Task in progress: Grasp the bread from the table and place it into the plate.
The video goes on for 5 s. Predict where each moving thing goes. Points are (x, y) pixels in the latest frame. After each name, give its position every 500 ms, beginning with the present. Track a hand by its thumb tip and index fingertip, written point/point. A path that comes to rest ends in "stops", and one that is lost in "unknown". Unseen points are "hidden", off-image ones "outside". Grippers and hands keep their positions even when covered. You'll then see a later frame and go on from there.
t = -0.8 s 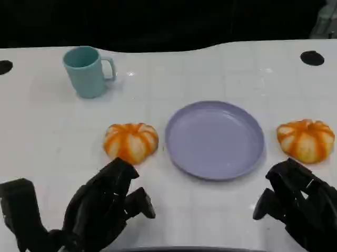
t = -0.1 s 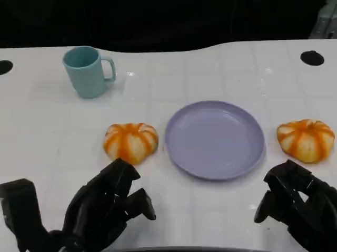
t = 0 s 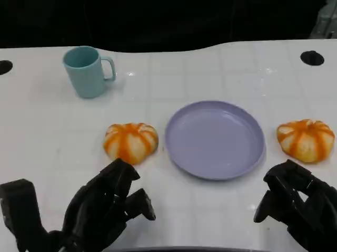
orange-striped bread roll: (131, 143) (131, 143) (131, 143) (131, 143) (131, 143) (131, 143) (131, 143) (135, 142) (136, 143) (151, 129) (171, 111)
left robot hand: (153, 218)/(138, 177) (148, 207)/(140, 171) (153, 191)/(161, 142) (135, 184)/(155, 125) (130, 176)/(150, 123) (127, 168)/(145, 124) (128, 162)/(142, 125) (134, 159)/(147, 126) (135, 159)/(146, 129) (148, 146)/(158, 115) (164, 129)/(175, 98)

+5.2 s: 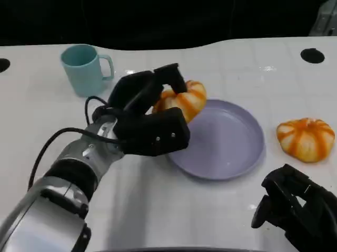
orange-striped bread roll: (179, 104) (202, 116) (215, 126) (219, 129) (220, 130) (217, 135) (212, 144) (205, 143) stops
left robot hand: (171, 122)/(182, 91) (194, 133)/(207, 102) (207, 143)/(221, 114) (212, 147)/(225, 119) (213, 148)/(225, 120) (211, 149)/(222, 121) (208, 143)/(217, 109) (209, 127)/(213, 77) (192, 116)/(192, 77) (175, 143)/(166, 107) (158, 195)/(140, 155)

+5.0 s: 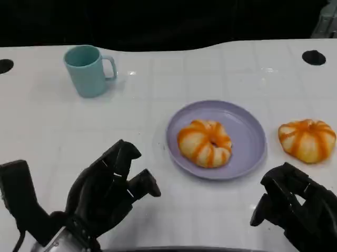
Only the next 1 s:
left robot hand: (158, 195)/(140, 155) (152, 218)/(135, 177) (152, 219)/(136, 178)

